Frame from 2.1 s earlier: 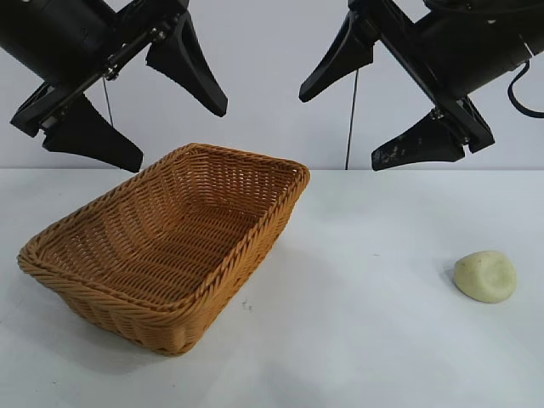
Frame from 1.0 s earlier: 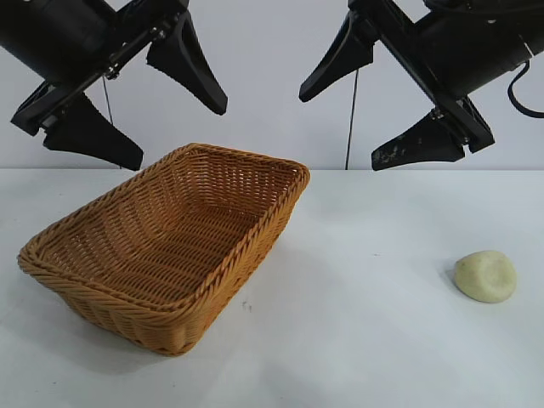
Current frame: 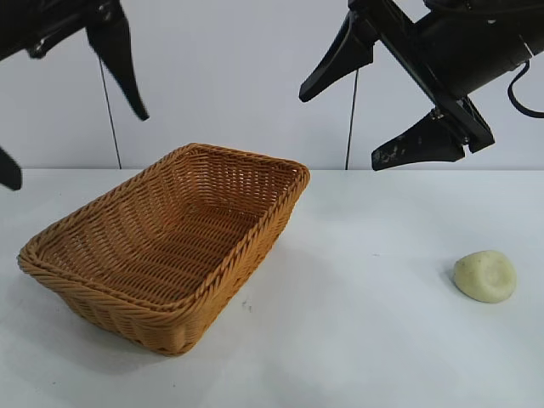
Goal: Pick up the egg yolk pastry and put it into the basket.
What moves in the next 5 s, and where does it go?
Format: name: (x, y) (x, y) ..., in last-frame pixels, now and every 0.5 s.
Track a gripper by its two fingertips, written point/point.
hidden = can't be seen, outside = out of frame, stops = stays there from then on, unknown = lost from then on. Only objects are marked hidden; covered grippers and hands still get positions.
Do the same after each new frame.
woven wicker basket: (165, 247) (165, 247) (165, 247) (165, 247) (166, 246) (175, 243) (204, 243) (226, 250) (247, 258) (255, 259) (255, 261)
left gripper: (18, 184)/(145, 117) (0, 233)/(101, 173) (6, 242)/(93, 174) (36, 317)/(120, 232) (77, 347)/(134, 277) (93, 315)/(103, 289) (82, 287)/(94, 272) (100, 277)/(115, 267) (118, 267)/(135, 261) (118, 265)/(148, 258) (89, 264)/(176, 244)

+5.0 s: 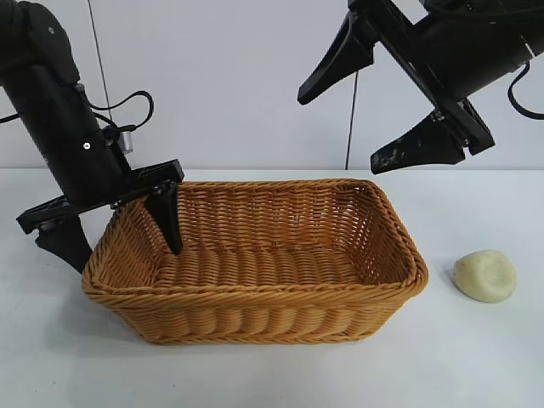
pale yellow egg yolk pastry: (484, 276) (484, 276) (484, 276) (484, 276) (484, 276) (484, 276) (484, 276) (484, 276) (484, 276) (484, 276) (491, 263)
left gripper: (90, 273)/(177, 252) (71, 173)/(157, 154) (12, 141)/(96, 131) (0, 145)/(46, 136) outside outside outside outside outside outside outside
right gripper: (300, 100)/(372, 167) (300, 100)/(372, 167) (300, 100)/(372, 167) (300, 100)/(372, 167) (300, 100)/(372, 167) (309, 103)/(383, 165) (355, 117)/(438, 159) (400, 130)/(492, 153) (455, 198)/(540, 214) (447, 272)/(535, 284) (476, 272)/(516, 267)

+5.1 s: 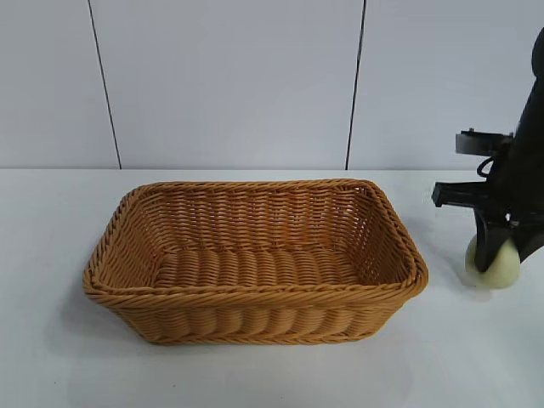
pale yellow egg yolk pastry: (492, 260) (486, 140) (365, 147) (271, 208) (265, 245) (263, 265) stops
right gripper: (481, 270)/(513, 262) (474, 150)/(508, 140) (353, 159)/(384, 148) (261, 220)/(286, 209) (237, 242)/(301, 230) (225, 202)/(314, 191) (334, 160)/(420, 156) (431, 136)/(511, 138) (471, 147)/(542, 151) outside outside

